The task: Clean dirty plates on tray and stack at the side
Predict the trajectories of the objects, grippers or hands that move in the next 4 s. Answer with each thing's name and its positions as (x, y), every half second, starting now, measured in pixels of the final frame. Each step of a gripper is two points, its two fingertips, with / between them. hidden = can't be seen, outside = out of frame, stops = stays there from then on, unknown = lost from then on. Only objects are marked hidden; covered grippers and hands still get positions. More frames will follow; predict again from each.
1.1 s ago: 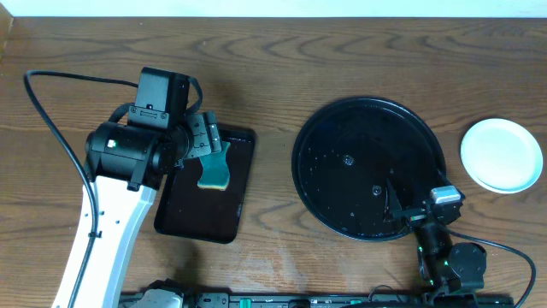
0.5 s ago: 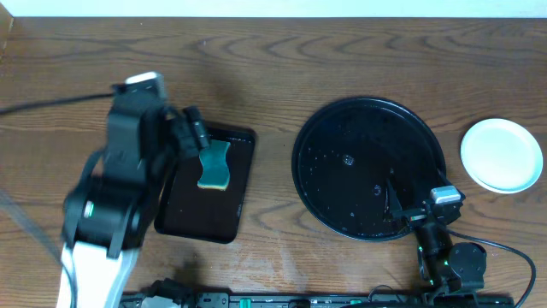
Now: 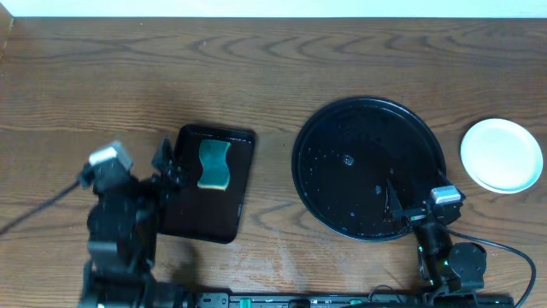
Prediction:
robot's left gripper: (123, 158)/(162, 143) (132, 183)/(167, 170) (142, 183)/(175, 171) stops

